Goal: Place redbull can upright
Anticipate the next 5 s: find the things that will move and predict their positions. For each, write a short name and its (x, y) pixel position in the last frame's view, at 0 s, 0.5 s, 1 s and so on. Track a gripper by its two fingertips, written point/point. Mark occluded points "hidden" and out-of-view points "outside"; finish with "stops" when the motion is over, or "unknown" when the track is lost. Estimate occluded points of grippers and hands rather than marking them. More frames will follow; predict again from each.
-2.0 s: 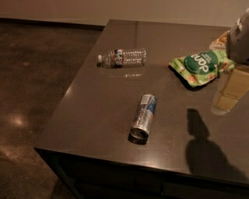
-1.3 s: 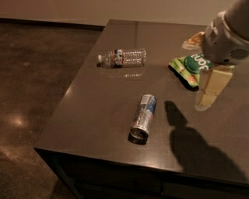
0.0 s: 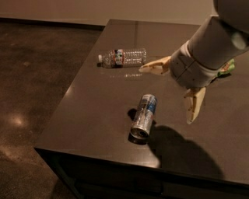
blue and silver Red Bull can: (144, 116) (144, 116) (144, 116) (144, 116) (144, 116) (144, 116) (144, 116) (144, 116) (142, 113) (141, 107) (144, 99)
robot gripper: (140, 70)/(189, 123) (128, 84)/(185, 129) (121, 93)/(183, 129) (117, 100)/(182, 130) (115, 108)/(182, 133) (113, 115)/(181, 136) (112, 120)/(174, 138) (118, 126)/(161, 138) (123, 126)/(150, 134) (124, 119)/(147, 128) (125, 101)/(144, 116)

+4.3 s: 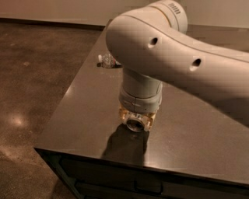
blue and silver Red Bull can: (140, 109) (143, 102) (144, 94) (145, 90) (147, 90) (147, 92) (142, 96) (138, 98) (135, 99) (133, 99) (131, 99)
robot gripper: (124, 122)/(147, 130) (125, 108)/(145, 121) (125, 86)/(142, 106) (127, 78)/(141, 97) (130, 74)/(141, 91) (131, 73)/(140, 89) (129, 76)/(136, 91) (127, 77)/(132, 92) (126, 77)/(130, 92) (125, 78)/(129, 93) (124, 79)/(128, 94)

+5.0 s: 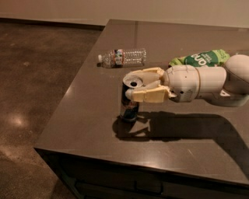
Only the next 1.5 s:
robot gripper: (124, 79)/(128, 94) (129, 73)/(132, 103) (133, 68)/(137, 112) (135, 64)/(139, 119)

